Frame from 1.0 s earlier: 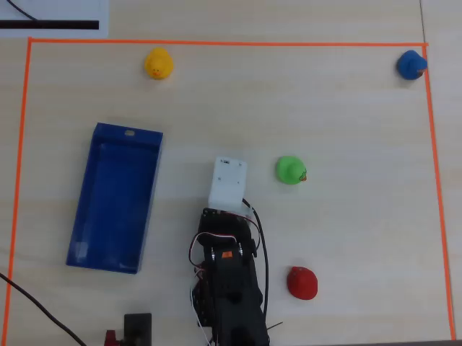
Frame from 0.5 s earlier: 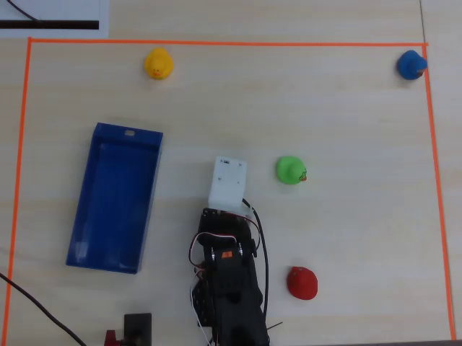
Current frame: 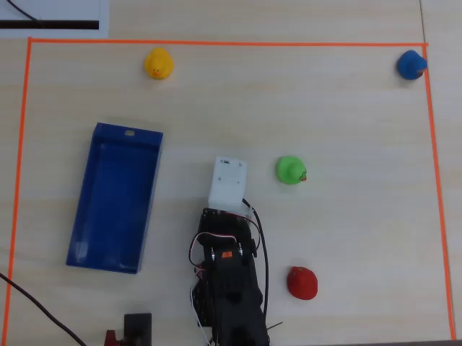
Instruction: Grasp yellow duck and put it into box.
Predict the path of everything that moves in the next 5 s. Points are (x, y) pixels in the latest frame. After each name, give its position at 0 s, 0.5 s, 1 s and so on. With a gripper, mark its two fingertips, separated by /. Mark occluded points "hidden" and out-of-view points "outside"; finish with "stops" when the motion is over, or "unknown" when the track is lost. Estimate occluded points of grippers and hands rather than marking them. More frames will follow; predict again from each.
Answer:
yellow rubber duck: (159, 63) (159, 63) (159, 63) (159, 63) (159, 63) (159, 63) (159, 63) (161, 63) (163, 62) (148, 106) (133, 150)
gripper: (220, 213)/(220, 213) (220, 213)/(220, 213) (220, 213)/(220, 213) (222, 213)/(222, 213) (225, 213)/(225, 213) (216, 122)/(181, 106) (170, 81)/(134, 65) (167, 76)/(133, 62) (174, 68)/(157, 61) (170, 90)/(164, 86) (127, 190)/(121, 187)

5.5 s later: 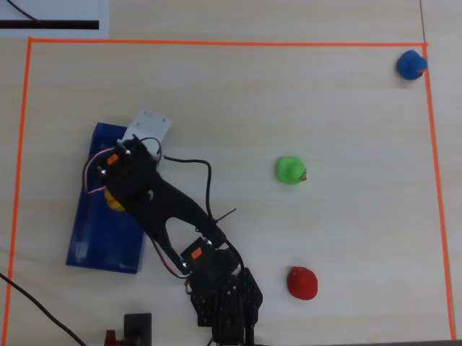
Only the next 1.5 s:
yellow rubber duck: (118, 195) (121, 197) (124, 200) (126, 203)
gripper: (139, 184)/(106, 171) (195, 139)/(194, 139) (219, 207)/(219, 207) (224, 213)/(224, 213)

